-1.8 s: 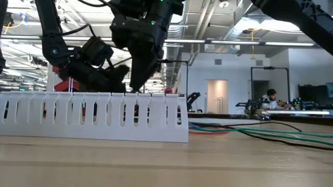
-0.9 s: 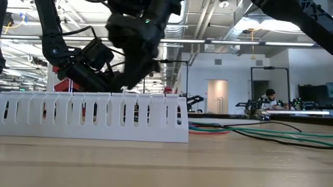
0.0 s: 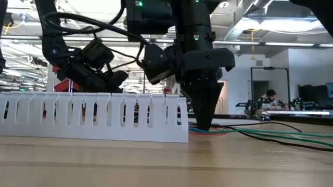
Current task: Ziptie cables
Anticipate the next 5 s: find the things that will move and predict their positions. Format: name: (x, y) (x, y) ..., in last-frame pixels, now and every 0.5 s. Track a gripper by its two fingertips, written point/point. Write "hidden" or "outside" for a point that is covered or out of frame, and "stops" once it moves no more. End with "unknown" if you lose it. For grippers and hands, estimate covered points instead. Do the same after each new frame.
bundle of coloured cables: (229, 132) (217, 129) (205, 125) (198, 123) stops
left gripper: (125, 105)/(122, 108) (131, 105)/(128, 107) (138, 104)/(135, 106) (141, 104)/(137, 107) (138, 106)/(135, 108) (138, 106)/(135, 108) (139, 106)/(135, 108) (140, 106)/(136, 108) (135, 107)/(131, 109) (123, 108)/(117, 110) (130, 98)/(123, 102)
right gripper: (202, 131)/(206, 131) (173, 113)/(177, 113) (145, 94)/(148, 95) (123, 81)/(126, 82) (111, 76)/(114, 77) (105, 70)/(108, 71) (106, 71)/(109, 72) (123, 76)/(126, 77) (156, 79)/(159, 79) (181, 75)/(184, 75) (178, 57)/(184, 58)

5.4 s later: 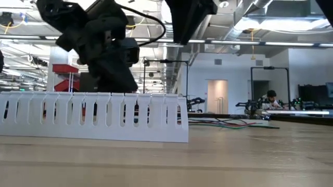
left gripper: (136, 90)/(128, 96) (126, 93)/(119, 97) (115, 95)/(110, 98) (108, 97)/(105, 99) (112, 96)/(109, 98) (119, 96)/(116, 98) (125, 95)/(122, 97) (106, 113)/(101, 115) (105, 115)/(100, 116) (103, 117)/(99, 118) (103, 117)/(99, 118)
right gripper: (176, 43)/(184, 45) (167, 65)/(175, 66) (158, 87)/(167, 87) (153, 104)/(162, 105) (156, 114)/(167, 115) (163, 119)/(177, 120) (170, 117)/(182, 118) (173, 109)/(180, 110) (167, 110)/(175, 111) (161, 111)/(171, 113) (158, 112)/(169, 113)

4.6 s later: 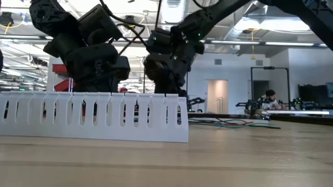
bundle of coloured cables: (201, 123) (201, 123) (201, 123) (201, 123) (201, 123) (202, 123) (204, 123) (209, 123) (215, 123) (218, 124) (219, 124)
left gripper: (103, 117)/(99, 118) (103, 117)/(99, 118) (103, 117)/(99, 118) (103, 117)/(99, 118) (103, 117)/(99, 118) (103, 117)/(99, 118) (103, 117)/(99, 118) (104, 116)/(99, 118) (123, 103)/(112, 109) (135, 101)/(123, 107) (138, 111)/(129, 116)
right gripper: (160, 112)/(170, 113) (157, 112)/(168, 113) (150, 111)/(163, 113) (141, 112)/(148, 114) (147, 114)/(152, 116) (156, 117)/(160, 118) (171, 119)/(174, 119) (186, 120)/(189, 120) (191, 120)/(195, 120) (189, 119)/(193, 119) (188, 119)/(192, 119)

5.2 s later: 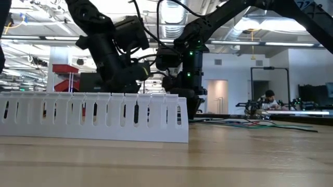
bundle of coloured cables: (219, 124) (219, 124) (216, 123) (214, 123) (214, 123) (213, 123) (211, 123) stops
left gripper: (139, 115)/(132, 119) (135, 119)/(132, 120) (117, 119)/(113, 120) (107, 119)/(104, 121) (106, 119)/(102, 121) (105, 119)/(100, 120) (104, 119)/(99, 120) (120, 107)/(111, 111) (143, 86)/(133, 94) (153, 75)/(147, 80) (153, 75)/(147, 80)
right gripper: (188, 119)/(192, 119) (189, 120)/(193, 120) (194, 120)/(197, 120) (206, 120)/(209, 120) (213, 120)/(216, 120) (211, 120)/(214, 119) (207, 119)/(211, 119) (205, 111)/(211, 110) (208, 100)/(218, 100) (207, 104)/(218, 107) (213, 114)/(225, 116)

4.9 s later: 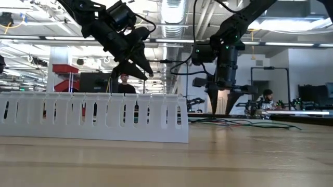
bundle of coloured cables: (210, 123) (210, 123) (210, 123) (210, 123) (210, 122) (207, 121) (199, 119) (194, 118) (188, 116) (187, 116) (181, 114)
black zip tie: (212, 119) (212, 119) (212, 119) (212, 119) (206, 117) (198, 115) (188, 111) hidden hidden hidden (168, 96)
left gripper: (153, 75)/(147, 80) (153, 75)/(147, 80) (153, 75)/(147, 80) (153, 75)/(147, 80) (158, 67)/(153, 73) (170, 66)/(166, 75) (181, 76)/(179, 88) (176, 90)/(169, 99) (177, 92)/(168, 101) (177, 92)/(169, 100) (168, 86)/(164, 94)
right gripper: (214, 114)/(226, 116) (209, 115)/(219, 116) (209, 117)/(218, 118) (210, 119)/(217, 119) (204, 117)/(208, 117) (196, 115)/(199, 115) (187, 110)/(189, 110) (181, 104)/(183, 105) (178, 98)/(180, 99) (176, 96)/(178, 97) (168, 94)/(170, 95)

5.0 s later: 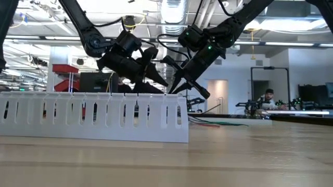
bundle of coloured cables: (181, 114) (180, 113) (178, 113) (180, 113) (177, 112) (176, 111) (175, 111) (173, 110) (170, 110) (173, 108) (179, 103)
black zip tie: (168, 96) (166, 94) (164, 92) (163, 91) (162, 88) (161, 87) (161, 87) (160, 86) (160, 83) (165, 74) (171, 65)
left gripper: (168, 86)/(164, 94) (168, 83)/(164, 91) (169, 81)/(165, 89) (169, 80)/(165, 89) (167, 83)/(164, 90) (166, 84)/(163, 90) (166, 84)/(165, 89) (168, 88)/(167, 90) (168, 93)/(167, 95) (169, 96)/(167, 97) (172, 95)/(170, 97)
right gripper: (168, 94)/(170, 95) (166, 92)/(168, 93) (164, 90)/(165, 91) (162, 88)/(164, 89) (161, 86)/(162, 87) (160, 84)/(161, 85) (160, 84)/(161, 85) (159, 82)/(160, 83) (161, 73)/(162, 74) (169, 60)/(170, 61) (175, 47)/(176, 49)

